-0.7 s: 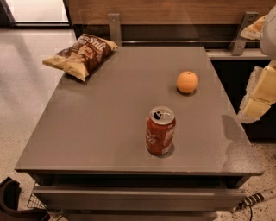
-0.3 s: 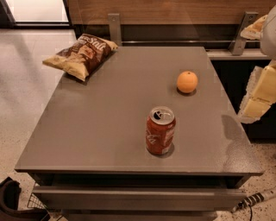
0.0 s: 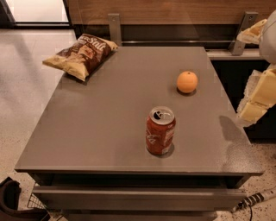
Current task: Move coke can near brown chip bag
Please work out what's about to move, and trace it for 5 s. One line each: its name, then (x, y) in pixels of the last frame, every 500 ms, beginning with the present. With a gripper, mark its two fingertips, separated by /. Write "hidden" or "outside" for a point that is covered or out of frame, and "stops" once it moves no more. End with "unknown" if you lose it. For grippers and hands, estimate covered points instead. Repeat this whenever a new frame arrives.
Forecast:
red coke can: (160, 131) (160, 131) (160, 131) (160, 131) (160, 131) (160, 131) (160, 131) (160, 131) (159, 130) (157, 124) (155, 104)
robot gripper: (238, 38)/(238, 123) (229, 55)/(230, 135) (208, 68)/(212, 143) (186, 80)/(191, 150) (172, 92)/(178, 155) (169, 95)/(172, 156) (165, 98)/(166, 157) (159, 104)/(159, 150) (155, 109)/(154, 141) (153, 103)/(151, 132) (151, 84)/(148, 111)

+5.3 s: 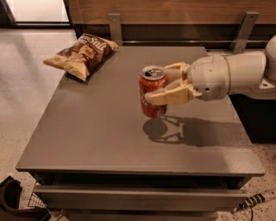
red coke can: (154, 92) (143, 59) (130, 34) (129, 30) (127, 27) (125, 26) (121, 33) (117, 40) (115, 47) (116, 50) (116, 50)
robot gripper: (149, 72)/(146, 97) (138, 43)/(135, 61) (126, 21)/(122, 34) (124, 18)/(120, 30) (122, 15)/(118, 26) (120, 15)/(116, 26) (116, 22)/(112, 32) (113, 29)/(109, 39) (110, 36)/(106, 46) (111, 39)/(106, 49) (111, 41)/(106, 50)

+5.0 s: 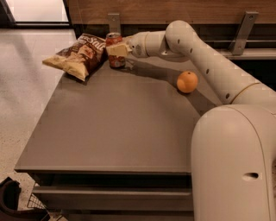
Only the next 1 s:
robot gripper: (111, 41)/(106, 50) (111, 40)/(105, 52) (112, 37)/(101, 58)

